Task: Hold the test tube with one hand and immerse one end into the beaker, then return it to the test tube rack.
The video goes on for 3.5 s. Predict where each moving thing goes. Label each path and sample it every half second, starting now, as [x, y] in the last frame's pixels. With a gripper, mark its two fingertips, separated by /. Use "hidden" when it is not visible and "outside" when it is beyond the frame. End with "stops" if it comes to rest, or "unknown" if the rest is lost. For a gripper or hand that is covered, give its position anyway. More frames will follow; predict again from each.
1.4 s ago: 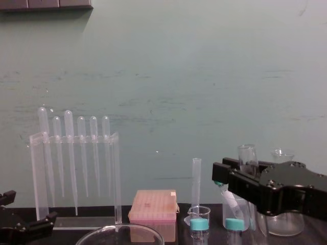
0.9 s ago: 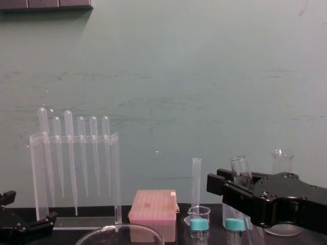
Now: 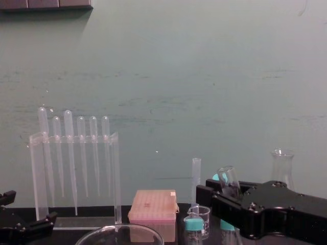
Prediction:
clear glass test tube: [238, 208] [238, 209] [240, 212] [243, 215] stops
right gripper: [199, 194]/[208, 187] [197, 196]/[208, 188] [192, 199]/[211, 187] [185, 201]/[215, 182] [200, 161]/[238, 141] [226, 104]/[270, 85] outside outside

